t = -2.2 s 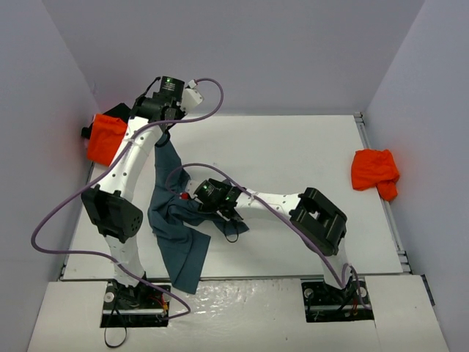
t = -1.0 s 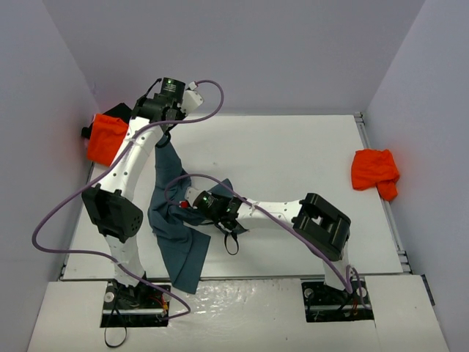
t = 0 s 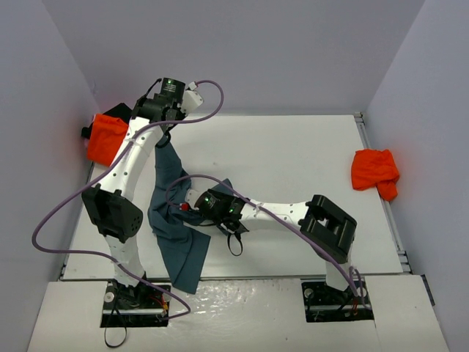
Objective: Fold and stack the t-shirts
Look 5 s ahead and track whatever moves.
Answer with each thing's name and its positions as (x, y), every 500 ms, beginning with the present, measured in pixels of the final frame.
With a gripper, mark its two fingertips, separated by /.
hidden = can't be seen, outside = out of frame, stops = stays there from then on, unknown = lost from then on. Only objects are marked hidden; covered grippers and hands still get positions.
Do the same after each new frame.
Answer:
dark teal t-shirt: (183, 219) (184, 217) (184, 217) (184, 217) (185, 217) (186, 217) (189, 207) (211, 170) (192, 142) (236, 155) (241, 163)
robot's left gripper: (158, 123)/(159, 125) (158, 124)/(159, 126) (157, 124)/(158, 126) (157, 125)/(158, 127) (157, 126)/(158, 127) (155, 125)/(156, 127) (145, 113)/(146, 114) (108, 88)/(110, 90) (55, 98)/(58, 100) (92, 94)/(95, 96) (141, 84)/(143, 85)
robot's right gripper: (225, 208)/(228, 198) (225, 214)/(228, 204) (227, 213)/(229, 204) (226, 209)/(228, 200) (227, 207)/(227, 205) (231, 205)/(231, 204) (241, 167)/(242, 165) (310, 107)/(312, 106) (352, 75)/(355, 74) (402, 69)/(406, 68) (353, 92)/(356, 91)

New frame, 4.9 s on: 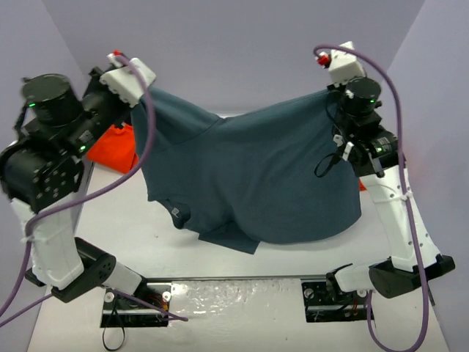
dark teal t-shirt: (248, 170) (224, 147) (220, 149) (220, 163) (222, 182) (235, 169) (239, 172) stops
robot's left gripper: (131, 83)/(133, 85) (113, 74)/(116, 76) (19, 74)/(23, 75) (72, 72)/(75, 74) (155, 68)/(156, 70) (160, 88)/(161, 89) (164, 99)/(169, 104) (159, 86)/(161, 88) (160, 120)/(162, 120) (174, 159)/(175, 159) (186, 182)/(187, 183)
robot's right gripper: (365, 84)/(368, 83) (360, 88)/(363, 87) (408, 60)/(411, 59) (382, 96)/(385, 95) (313, 114)/(314, 112) (314, 117)/(316, 116) (301, 127)/(315, 116) (307, 104)/(321, 96) (290, 147)/(291, 146) (291, 169)/(292, 168) (295, 190)/(296, 189)

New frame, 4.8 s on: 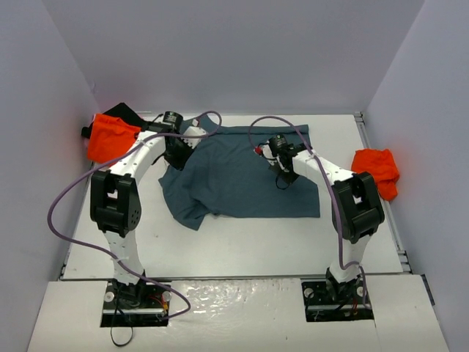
dark teal t-shirt: (239, 173) (239, 173) (236, 177) (234, 180) (234, 180) (235, 180) (238, 181) stops
robot's left gripper: (182, 170)/(183, 170) (185, 194)/(186, 194) (174, 216)/(174, 217) (170, 219)/(171, 219) (174, 208)/(175, 208) (175, 210)/(175, 211) (169, 218)/(170, 219) (162, 221)/(163, 222) (163, 188)/(164, 189) (168, 199)/(169, 200) (171, 198)/(172, 199)
robot's right gripper: (293, 181)/(294, 180) (297, 194)/(298, 193) (321, 206)/(322, 205) (327, 210)/(328, 209) (326, 179)/(328, 178) (301, 201)/(302, 200) (317, 206)/(318, 205) (323, 208)/(324, 207) (318, 202)/(319, 200) (309, 191)/(316, 185) (315, 181)/(316, 180)

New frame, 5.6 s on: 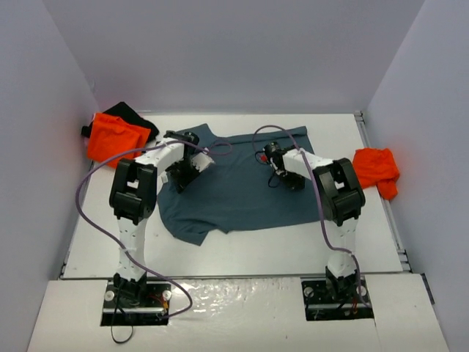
dark teal t-shirt: (240, 183) (238, 195) (236, 206) stops
robot's left gripper: (179, 193)/(180, 194) (156, 223)/(156, 224) (160, 165)/(161, 167) (154, 158)/(159, 163) (147, 145)/(155, 148) (165, 159)/(174, 159) (157, 156)/(165, 156) (155, 155)/(164, 155) (152, 156)/(161, 156) (160, 155)/(170, 156) (173, 157)/(174, 157)
robot's right gripper: (302, 189)/(303, 188) (316, 215)/(317, 214) (295, 180)/(300, 175) (288, 172)/(297, 161) (290, 169)/(299, 158) (289, 171)/(299, 161) (289, 172)/(298, 161) (287, 172)/(297, 162) stops

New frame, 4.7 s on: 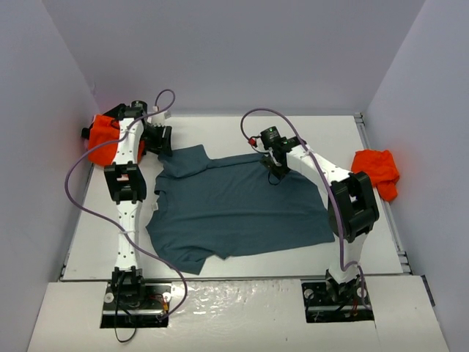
robot's left gripper: (164, 155)/(172, 156) (173, 157)/(174, 157) (172, 158)/(173, 158) stops
robot's right gripper: (284, 174)/(294, 163) (288, 173)/(298, 163) (298, 166)/(306, 156) (297, 154)/(304, 145) (296, 154)/(302, 147) (295, 155)/(301, 147) (294, 158)/(301, 149) (293, 153)/(298, 145) (295, 132)/(303, 125) (294, 152)/(301, 144) (297, 144)/(304, 138)

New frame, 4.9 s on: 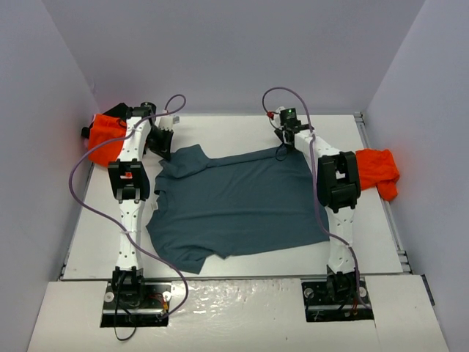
robot's right gripper: (294, 145)/(302, 139) (300, 153)/(306, 143) (300, 153)/(303, 144) (296, 152)/(300, 143) (291, 150)/(295, 141) (295, 120)/(304, 116) (294, 151)/(300, 154) (282, 154)/(287, 157) (291, 142)/(297, 145) (292, 143)/(298, 146) (288, 151)/(295, 154)

